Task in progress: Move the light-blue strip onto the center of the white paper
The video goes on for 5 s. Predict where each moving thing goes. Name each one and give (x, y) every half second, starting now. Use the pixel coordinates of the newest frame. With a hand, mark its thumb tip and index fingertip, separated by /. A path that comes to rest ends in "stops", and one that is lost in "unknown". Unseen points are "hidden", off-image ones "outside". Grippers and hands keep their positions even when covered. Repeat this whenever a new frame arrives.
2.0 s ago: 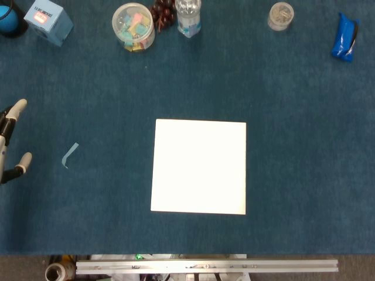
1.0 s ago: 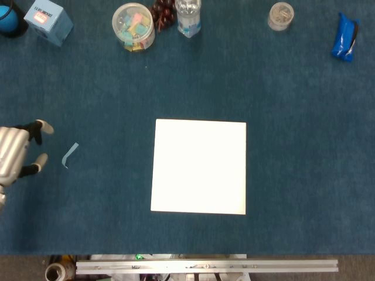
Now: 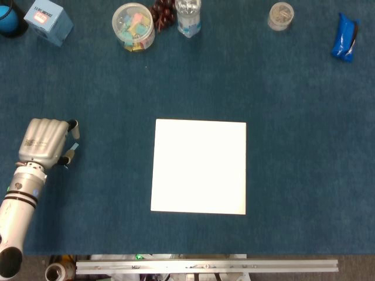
light-blue strip: (68, 155) (68, 155) (66, 155) (64, 153) (63, 154) (60, 156) (62, 157) (60, 156) (59, 158) stops
left robot hand: (72, 152)/(77, 137) (86, 152)/(77, 140) (81, 152)/(70, 140) (77, 151)/(66, 139) (64, 156)/(60, 138) (53, 162)/(56, 140) (60, 167)/(65, 145) (58, 165)/(64, 128) (57, 169)/(64, 133) (56, 168)/(63, 141) (56, 168)/(62, 145)

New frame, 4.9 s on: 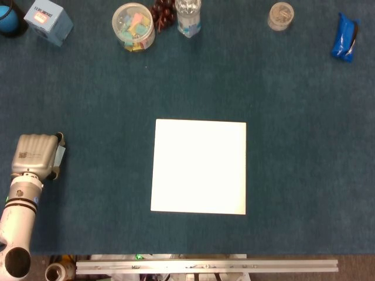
light-blue strip: (58, 159) (57, 160) (56, 161) (54, 163) (53, 165) (52, 166) (55, 161) (74, 145) (119, 148) hidden hidden
left robot hand: (56, 168)/(62, 145) (56, 168)/(61, 147) (56, 167)/(60, 150) (54, 166)/(57, 152) (52, 166)/(53, 154) (49, 164)/(51, 155) (52, 159)/(53, 153) (70, 147)/(73, 142) (116, 150)/(121, 145) (166, 164)/(172, 160) (190, 172)/(195, 169)

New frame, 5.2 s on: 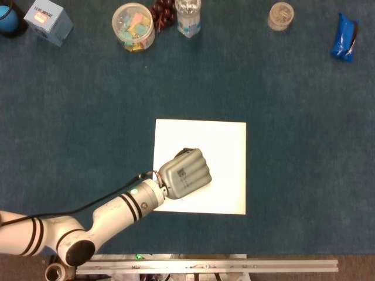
left robot hand: (194, 174)/(199, 172) (194, 171)/(208, 166) (190, 164)/(207, 146) (138, 144)/(158, 116) (93, 137)/(107, 105) (73, 137)/(83, 104) (66, 140)/(76, 106) (64, 143)/(74, 109) stops
right robot hand: outside outside outside (374, 121)/(364, 76) (316, 133)/(283, 114) (264, 155)/(232, 145) (235, 173)/(207, 167) (220, 181)/(196, 176) (215, 180)/(192, 174) (215, 178)/(194, 171) (215, 178)/(194, 171)

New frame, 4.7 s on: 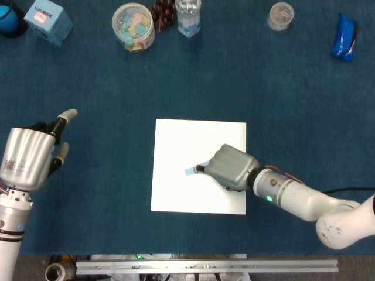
right robot hand: (217, 178)/(196, 170) (213, 178)/(192, 171) (209, 178)/(188, 172) (205, 178)/(184, 171) (203, 177)/(182, 170) (204, 179)/(184, 172) (205, 178)/(185, 170) (207, 177)/(187, 169) (210, 178)/(189, 170) (210, 177)/(190, 169) (212, 179)/(192, 171)

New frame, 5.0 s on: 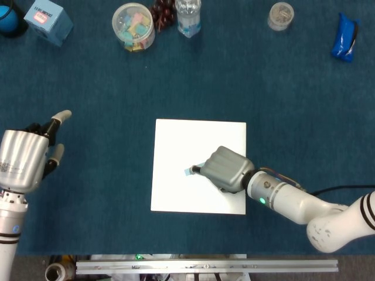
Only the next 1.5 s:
left robot hand: (61, 146)/(70, 112) (57, 144)/(65, 110) (51, 140)/(58, 105) (38, 131)/(42, 96)
right robot hand: (212, 179)/(192, 171) (220, 169)/(198, 156) (243, 152)/(219, 135) (307, 117)/(283, 95)

